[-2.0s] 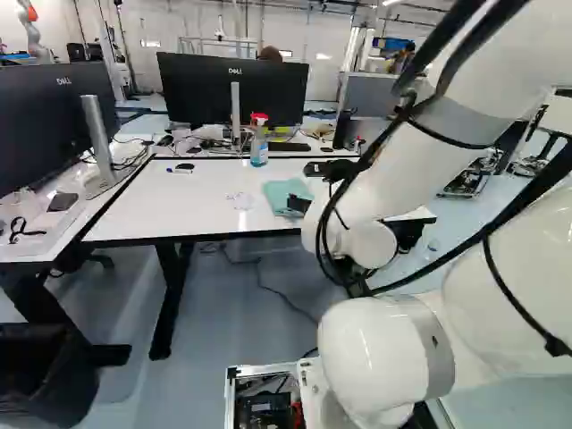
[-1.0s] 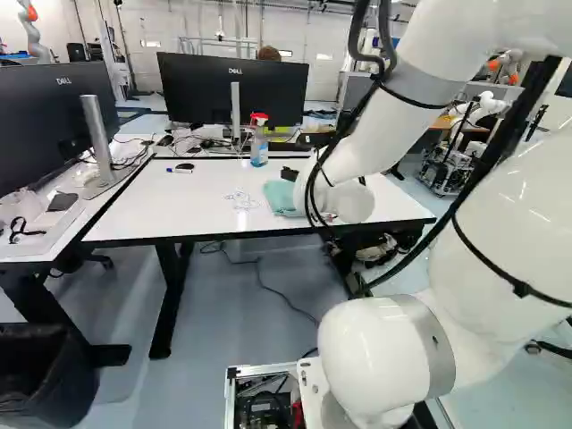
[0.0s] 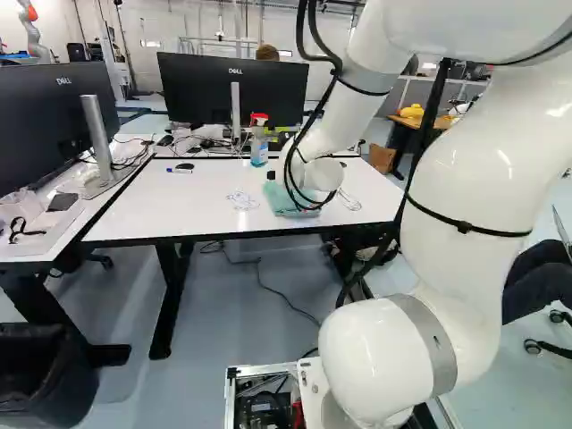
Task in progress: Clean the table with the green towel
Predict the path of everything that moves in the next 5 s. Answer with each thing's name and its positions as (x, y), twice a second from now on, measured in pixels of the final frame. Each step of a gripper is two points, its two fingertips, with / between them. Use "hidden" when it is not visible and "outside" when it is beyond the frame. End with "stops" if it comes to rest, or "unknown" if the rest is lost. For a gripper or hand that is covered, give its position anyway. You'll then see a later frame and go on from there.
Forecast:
green towel: (290, 198) (290, 198) (290, 198) (290, 197) (286, 195) (276, 192) (266, 189) (255, 187) (242, 191) (238, 196) (241, 204)
robot's right gripper: (273, 175)/(306, 175) (273, 187)/(305, 188) (274, 195)/(306, 196) (279, 196)/(299, 196) (286, 196)/(292, 197) (281, 188)/(286, 188) (268, 178)/(274, 178) (255, 177)/(261, 176) (243, 180)/(248, 180) (238, 185)/(243, 185) (239, 196)/(245, 195)

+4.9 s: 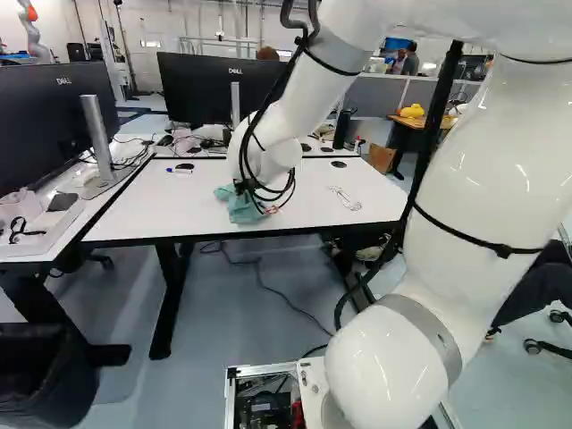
green towel: (240, 203) (245, 211) (248, 214) (257, 215) (265, 209) (265, 203) (260, 198) (251, 195) (239, 200) (239, 206) (246, 209)
robot's right gripper: (239, 194)/(245, 193) (241, 204)/(247, 203) (244, 211)/(250, 210) (256, 213)/(262, 212) (264, 207)/(270, 206) (263, 199)/(269, 199) (257, 193)/(263, 192) (245, 191)/(250, 190) (233, 195)/(239, 194) (233, 203)/(238, 202) (243, 207)/(249, 206)

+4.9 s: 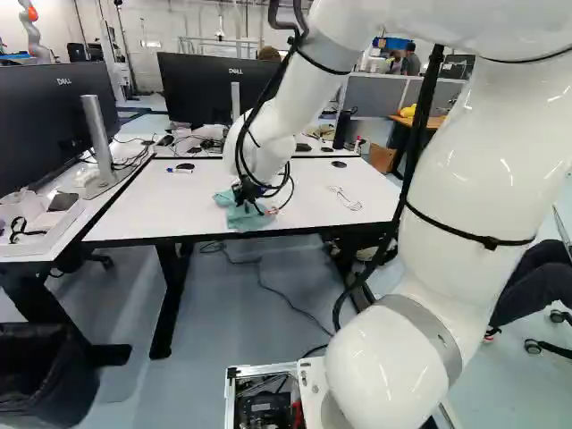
green towel: (244, 210) (254, 207) (256, 202) (251, 197) (244, 201) (241, 206) (236, 207) (224, 206) (210, 208) (202, 210) (209, 208)
robot's right gripper: (240, 207)/(246, 206) (254, 205)/(260, 204) (256, 197)/(262, 197) (246, 193)/(252, 192) (237, 197)/(243, 196) (235, 205)/(241, 204) (234, 200)/(240, 199) (219, 195)/(225, 194) (203, 197)/(209, 196) (196, 199)/(203, 198) (201, 198)/(208, 196)

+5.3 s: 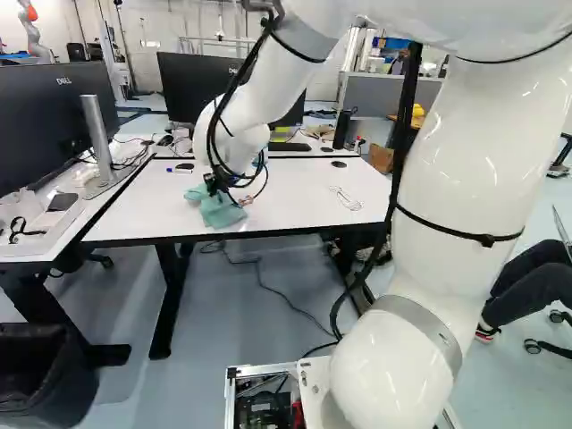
green towel: (216, 206) (231, 201) (232, 199) (233, 199) (233, 199) (229, 201) (227, 205) (232, 204) (238, 200) (232, 198) (222, 197)
robot's right gripper: (211, 195)/(217, 194) (226, 191)/(232, 190) (228, 190)/(234, 189) (227, 192)/(233, 191) (228, 194)/(234, 193) (220, 196)/(226, 195) (219, 203)/(225, 202) (233, 202)/(239, 201) (237, 196)/(243, 195) (230, 191)/(235, 190) (217, 190)/(222, 189)

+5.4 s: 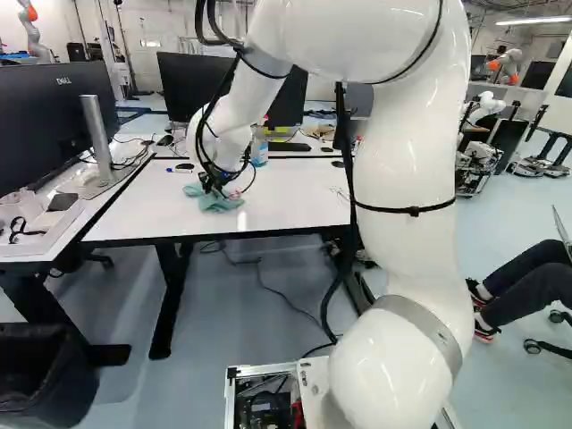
green towel: (214, 197) (211, 203) (219, 208) (221, 205) (221, 202) (218, 200) (205, 204) (193, 210) (191, 212) (199, 204) (215, 198)
robot's right gripper: (207, 194)/(213, 192) (204, 201)/(210, 200) (213, 206)/(219, 204) (226, 201)/(232, 200) (226, 197)/(232, 196) (215, 191)/(221, 190) (201, 195)/(207, 194) (187, 202)/(193, 200) (184, 205)/(191, 203) (195, 194)/(202, 192) (212, 185)/(218, 184)

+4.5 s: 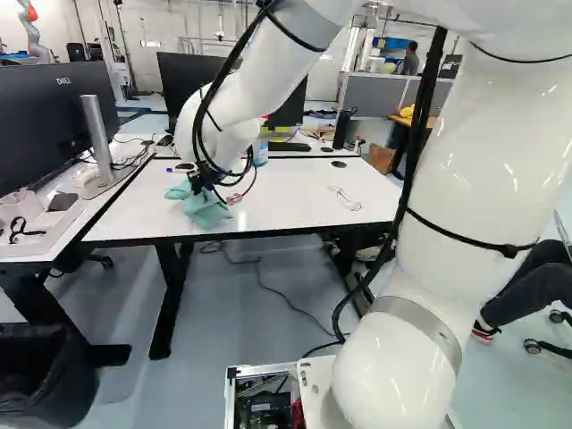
green towel: (199, 204) (215, 198) (231, 194) (246, 194) (260, 192) (274, 192) (288, 191) (302, 191) (315, 190) (328, 190) (341, 190)
robot's right gripper: (195, 194)/(202, 192) (212, 185)/(218, 184) (228, 185)/(234, 184) (243, 184)/(249, 184) (258, 183)/(264, 182) (273, 182)/(279, 182) (287, 181)/(293, 181) (301, 180)/(307, 181) (314, 180)/(320, 181) (328, 180)/(333, 181) (341, 180)/(346, 181)

